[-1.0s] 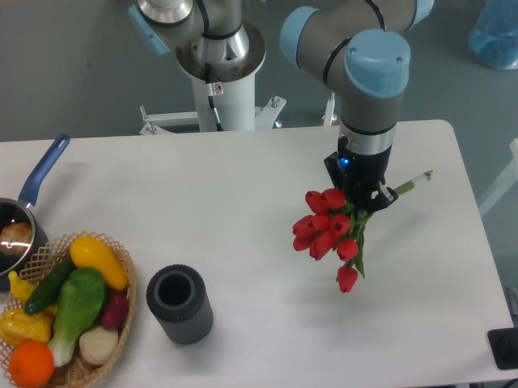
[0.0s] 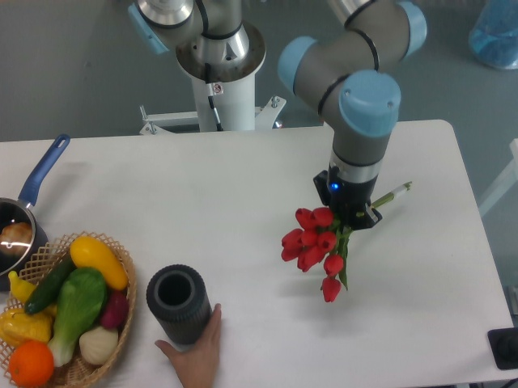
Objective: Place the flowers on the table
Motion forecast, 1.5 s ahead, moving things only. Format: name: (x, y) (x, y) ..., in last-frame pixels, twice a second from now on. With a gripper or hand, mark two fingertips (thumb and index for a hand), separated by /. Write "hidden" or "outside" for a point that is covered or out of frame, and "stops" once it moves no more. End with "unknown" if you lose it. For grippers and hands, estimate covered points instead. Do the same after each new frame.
bunch of red tulips: (325, 242) (333, 253) (326, 262) (325, 275)
dark grey ribbed vase: (180, 305) (164, 312) (154, 318) (154, 318)
black robot gripper: (343, 220)/(350, 226) (346, 231)/(354, 238) (336, 233)/(355, 249) (329, 228)/(367, 259)
human hand: (157, 343)/(218, 306) (148, 342)/(200, 312) (141, 356)/(196, 325) outside

